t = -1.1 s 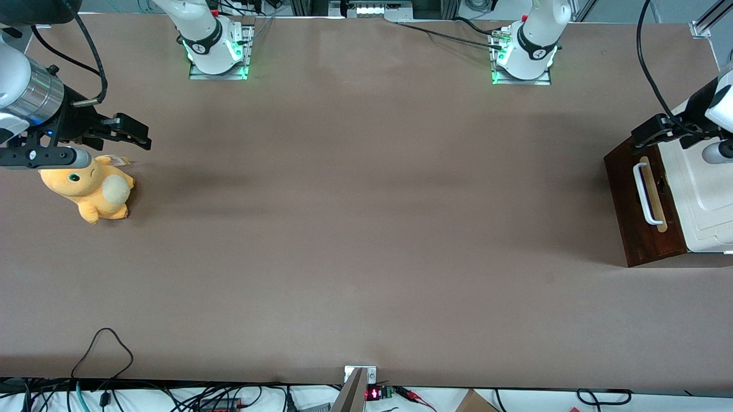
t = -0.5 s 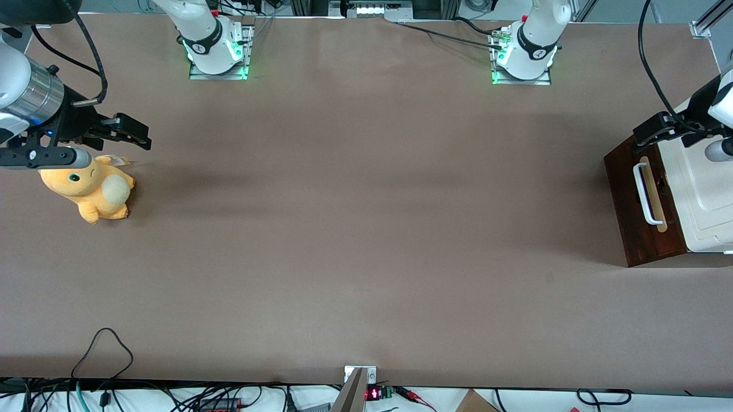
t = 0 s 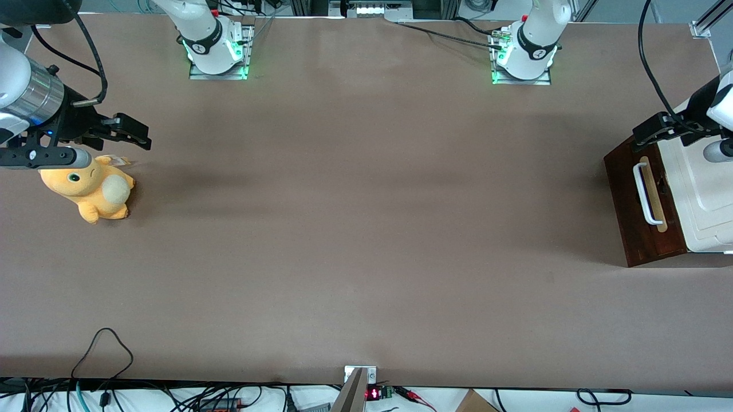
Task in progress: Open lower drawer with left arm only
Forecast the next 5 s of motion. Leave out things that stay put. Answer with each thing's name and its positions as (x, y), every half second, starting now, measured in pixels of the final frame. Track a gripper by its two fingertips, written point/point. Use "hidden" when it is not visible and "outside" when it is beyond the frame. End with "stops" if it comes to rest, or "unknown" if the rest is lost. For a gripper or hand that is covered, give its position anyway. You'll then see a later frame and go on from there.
gripper: (634, 147)/(681, 142) (643, 152)/(695, 145) (624, 166)/(673, 154) (623, 171)/(663, 162) (616, 186)/(648, 178) (634, 197)/(663, 188) (639, 197)/(660, 191) (640, 197)/(655, 192) (643, 196)/(655, 192) stops

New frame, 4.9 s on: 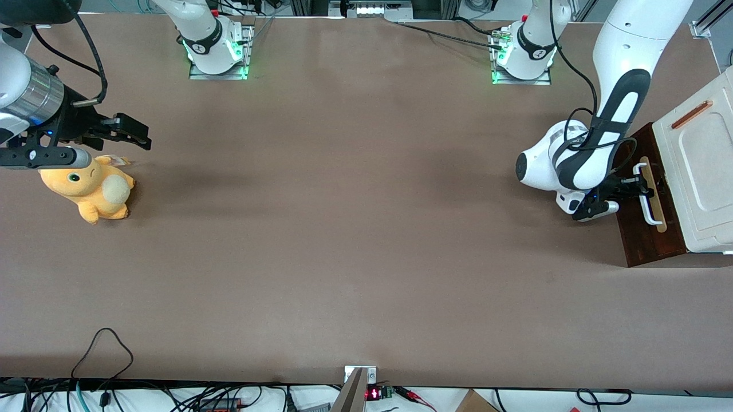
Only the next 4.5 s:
wooden drawer with white handle: (695, 195) (684, 195) (658, 196) (637, 197) stops
gripper: (648, 195)/(654, 193) (637, 197)/(643, 195) (609, 199)/(615, 197) (583, 202)/(589, 201) (570, 207)/(595, 200) (558, 198)/(597, 188) (574, 173)/(620, 165) (606, 164)/(651, 161) stops

